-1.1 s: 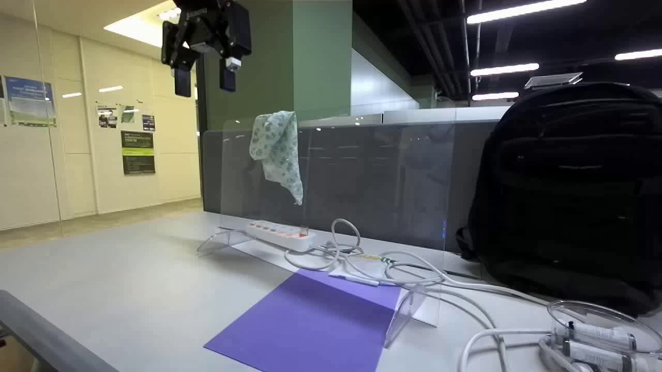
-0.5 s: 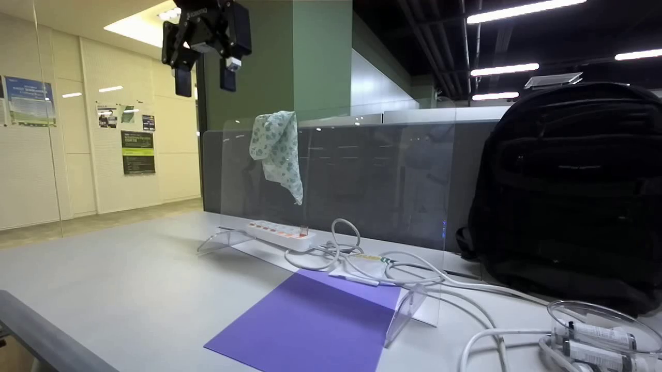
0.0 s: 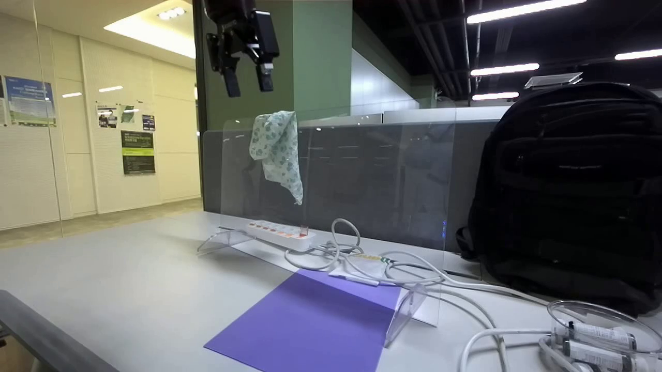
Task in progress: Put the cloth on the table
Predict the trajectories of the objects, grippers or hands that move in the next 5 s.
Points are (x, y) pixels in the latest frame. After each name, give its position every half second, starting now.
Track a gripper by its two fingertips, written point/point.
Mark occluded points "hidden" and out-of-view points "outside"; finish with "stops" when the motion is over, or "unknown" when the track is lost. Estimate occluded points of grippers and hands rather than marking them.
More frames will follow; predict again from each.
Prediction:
green patterned cloth: (278, 151) (278, 151) (278, 151) (278, 151) (278, 151) (279, 151) (273, 142) (253, 168) (240, 238) (252, 282) (258, 288)
black robot gripper: (235, 95)/(267, 90) (249, 105)/(280, 102) (263, 116)/(293, 114) (259, 124)/(288, 124) (262, 131)/(282, 132) (266, 133)/(273, 134) (252, 152)/(255, 151) (232, 187)/(235, 186) (239, 202)/(242, 202) (244, 203)/(253, 205) (242, 207)/(265, 209)

